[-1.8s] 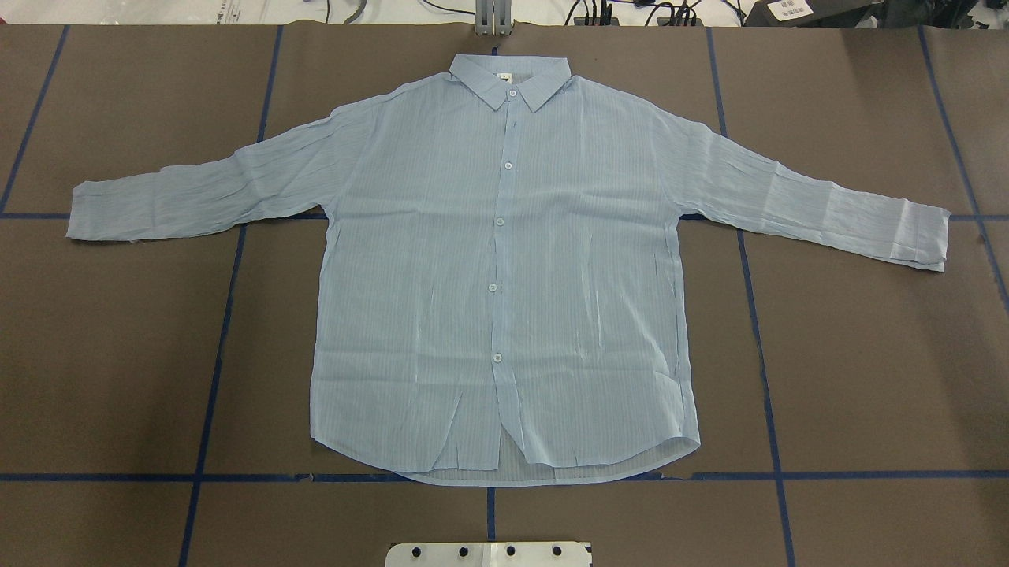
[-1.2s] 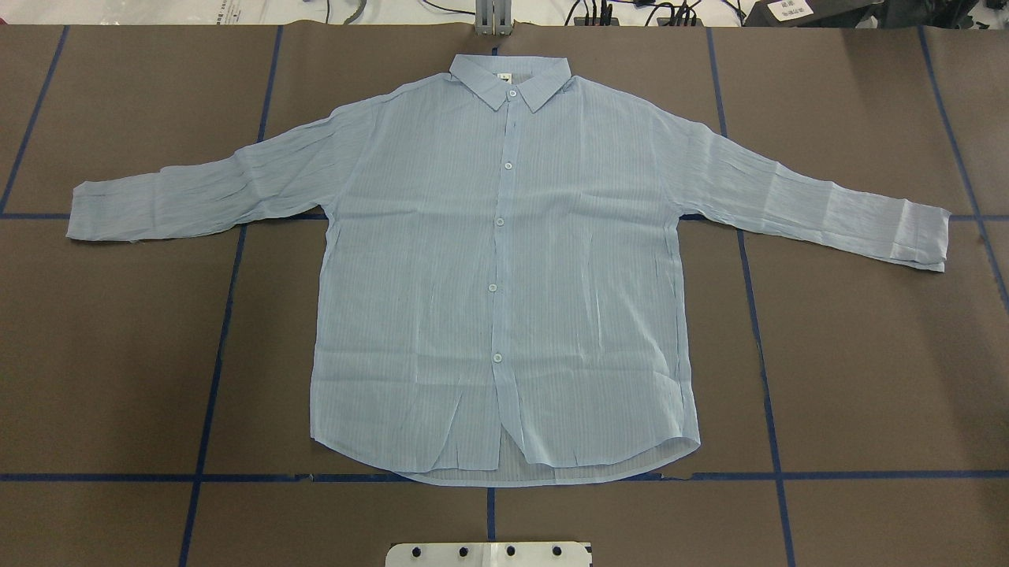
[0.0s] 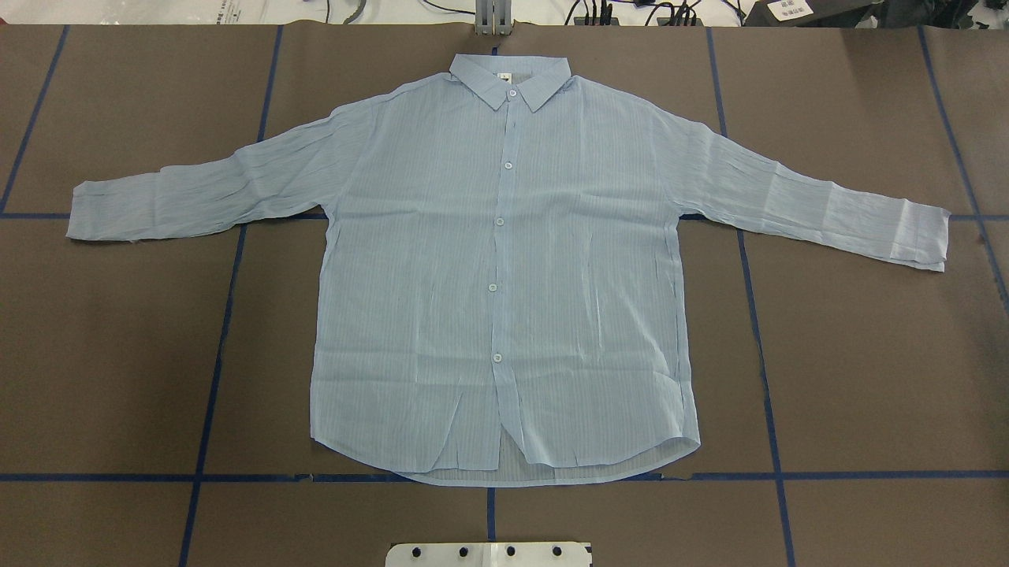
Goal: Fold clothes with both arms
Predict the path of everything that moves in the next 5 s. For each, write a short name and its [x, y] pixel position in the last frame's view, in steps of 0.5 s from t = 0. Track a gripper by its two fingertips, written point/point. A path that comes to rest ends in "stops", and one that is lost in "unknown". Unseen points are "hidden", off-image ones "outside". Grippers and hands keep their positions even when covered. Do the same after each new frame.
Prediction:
light blue button-up shirt: [504, 265] [504, 265] [504, 265] [504, 265] [504, 265] [504, 265] [504, 265] [503, 265] [499, 265] [492, 265] [483, 267]
robot's right gripper: [1007, 239]/outside [953, 241]/[1006, 245] [930, 251]/[984, 253] [929, 259]/[978, 260] [932, 259]/[964, 260] [929, 254]/[949, 254] [930, 253]/[939, 253] [926, 246]/[927, 246] [894, 215]/[895, 215] [790, 152]/[791, 153] [637, 108]/[638, 108]

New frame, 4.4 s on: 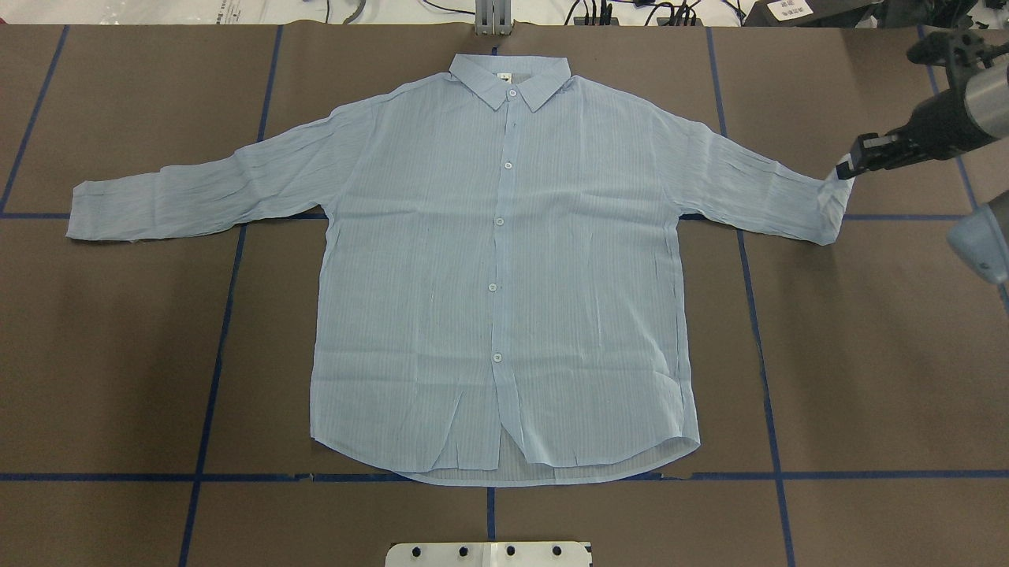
light blue button-up shirt: [494, 265] [485, 267] [477, 268] stops
robot's left gripper: outside outside outside outside outside outside outside outside/[6, 180] [30, 219]/[83, 211] [41, 226]/[87, 219] [47, 232]/[84, 227]
robot's right gripper: [825, 167]/[826, 167] [671, 118]/[672, 118] [534, 95]/[535, 95] [466, 126]/[467, 126] [438, 154]/[439, 154] [395, 159]/[410, 157] [376, 159]/[427, 155] [439, 151]/[498, 150] [534, 142]/[594, 135] [609, 156]/[669, 146] [625, 165]/[685, 154]

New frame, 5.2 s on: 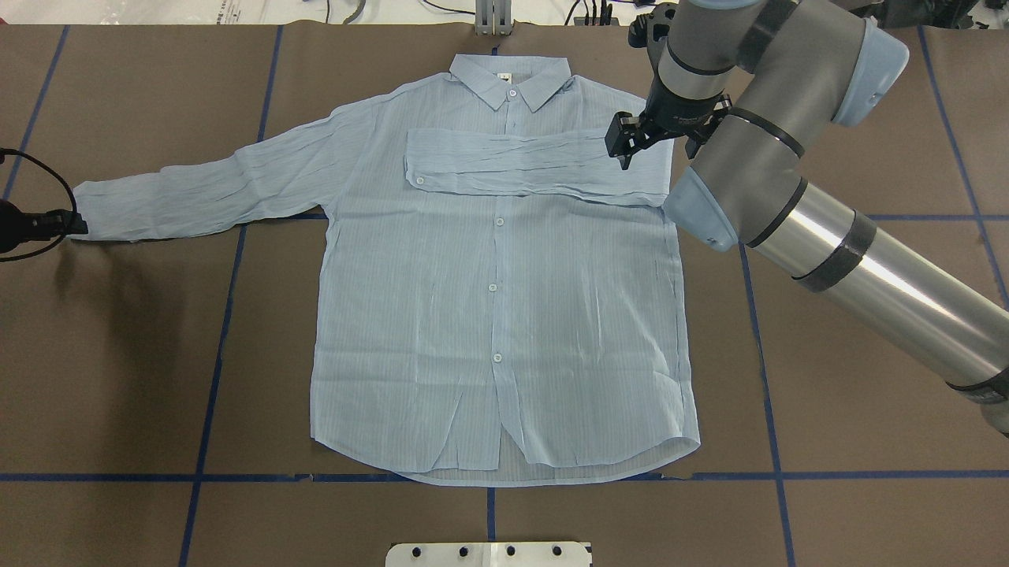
light blue button-up shirt: [471, 271] [471, 271] [472, 271] [473, 271] [478, 272] [487, 273] [496, 275] [503, 278] stops
robot's left gripper: [49, 236]/[85, 230] [56, 238]/[84, 233] [72, 235]/[76, 234] [81, 230]/[81, 230] [114, 204]/[115, 204] [208, 145]/[208, 145] [369, 131]/[369, 131] [462, 90]/[462, 90] [490, 70]/[490, 69] [500, 37]/[501, 37] [502, 11]/[502, 11]
robot's right gripper: [626, 165]/[686, 155] [626, 165]/[686, 155] [627, 166]/[687, 155] [632, 169]/[692, 158] [669, 182]/[729, 171] [738, 193]/[796, 175] [787, 216]/[841, 198] [799, 225]/[852, 208] stops

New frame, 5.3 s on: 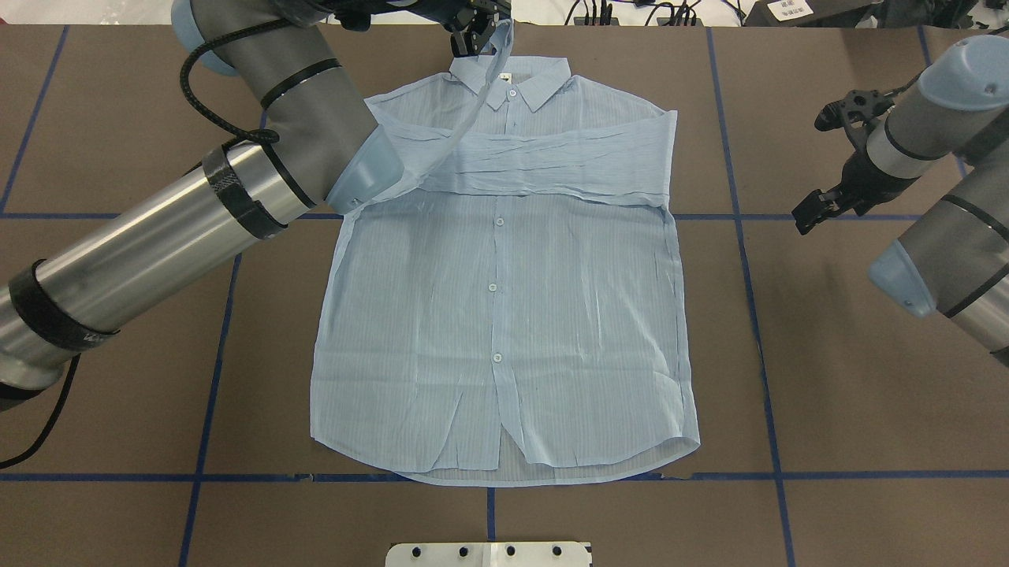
robot's left gripper: [505, 25]/[505, 25] [533, 115]/[533, 114] [596, 210]/[598, 202] [584, 242]/[615, 197] [559, 217]/[596, 171] [545, 192]/[583, 151] [554, 187]/[594, 149] [567, 188]/[610, 152] [560, 188]/[602, 153] [553, 190]/[594, 156] [560, 192]/[602, 158]
robot's right gripper: [801, 229]/[853, 212] [801, 229]/[853, 212] [799, 227]/[851, 210] [793, 223]/[845, 205] [788, 219]/[839, 201] stops

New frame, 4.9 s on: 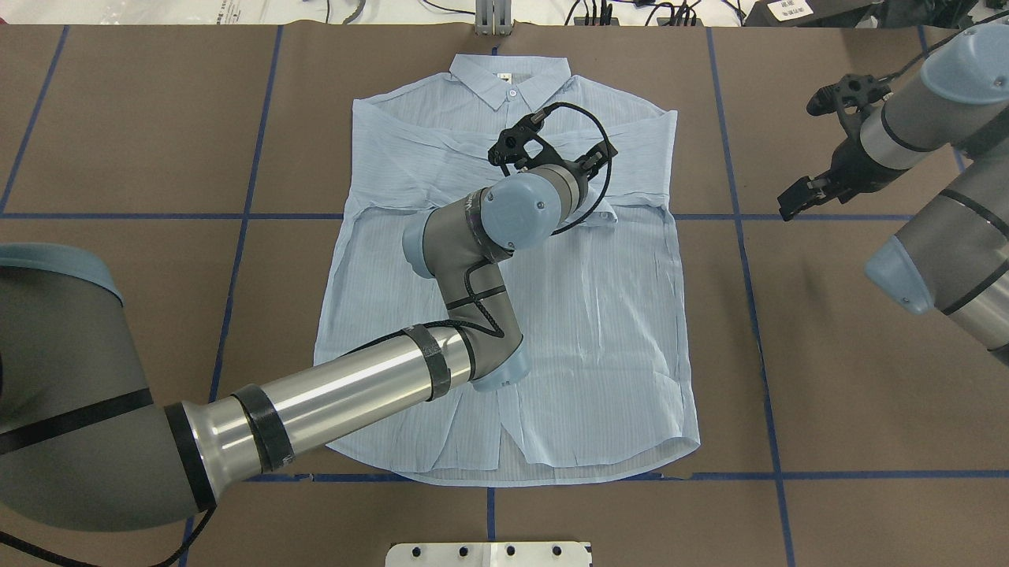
robot's left gripper: [558, 192]/[599, 157] [571, 191]/[613, 156] [613, 171]/[657, 133] [580, 160]/[628, 124] [444, 206]/[498, 181] [333, 249]/[387, 229] [315, 255]/[369, 235] [318, 256]/[373, 236] [320, 258]/[374, 238] [316, 264]/[370, 244] [285, 323]/[341, 307]
robot's right gripper: [784, 215]/[836, 199] [784, 215]/[836, 198] [782, 213]/[834, 196] [762, 195]/[816, 181] [683, 186]/[739, 178] [595, 186]/[650, 176] [558, 172]/[610, 159] [573, 187]/[623, 170] [609, 171]/[658, 151] [658, 197]/[710, 179] [688, 291]/[748, 286]

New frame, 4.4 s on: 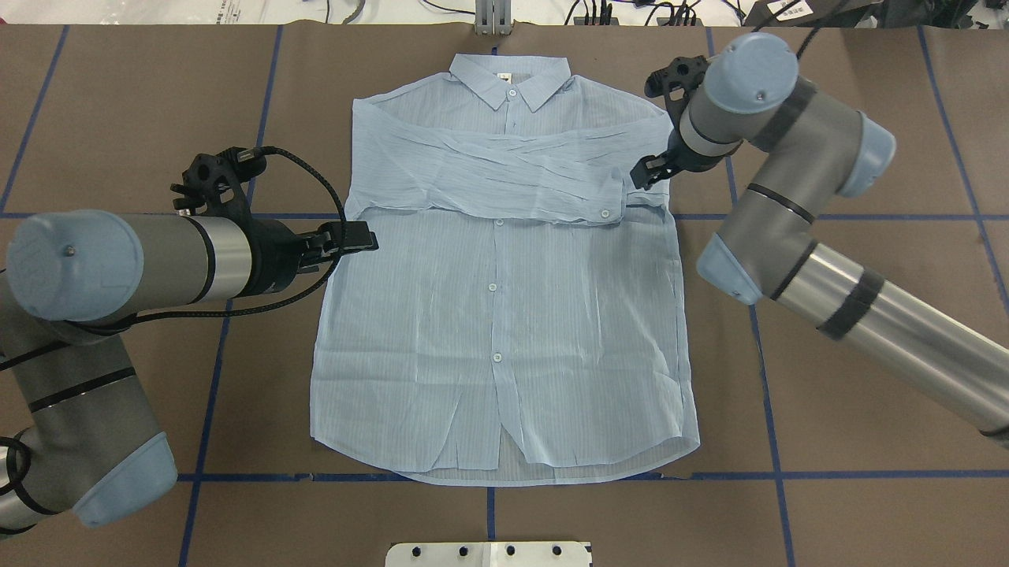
robot's left gripper: [319, 261]/[373, 241] [296, 305]/[351, 288] [257, 368]/[314, 356] [252, 379]/[310, 367] [252, 379]/[310, 367] [251, 381]/[309, 369] [251, 382]/[309, 371] [253, 382]/[311, 371] [254, 383]/[312, 371] [259, 383]/[316, 372] [270, 381]/[327, 370]
robot's right gripper: [645, 183]/[695, 164] [688, 261]/[746, 253] [671, 394]/[733, 394] [681, 441]/[740, 441] [674, 437]/[730, 438] [675, 429]/[730, 430] [663, 424]/[710, 425] [665, 424]/[712, 425] [672, 424]/[707, 425] [687, 424]/[688, 424] [684, 422]/[684, 422]

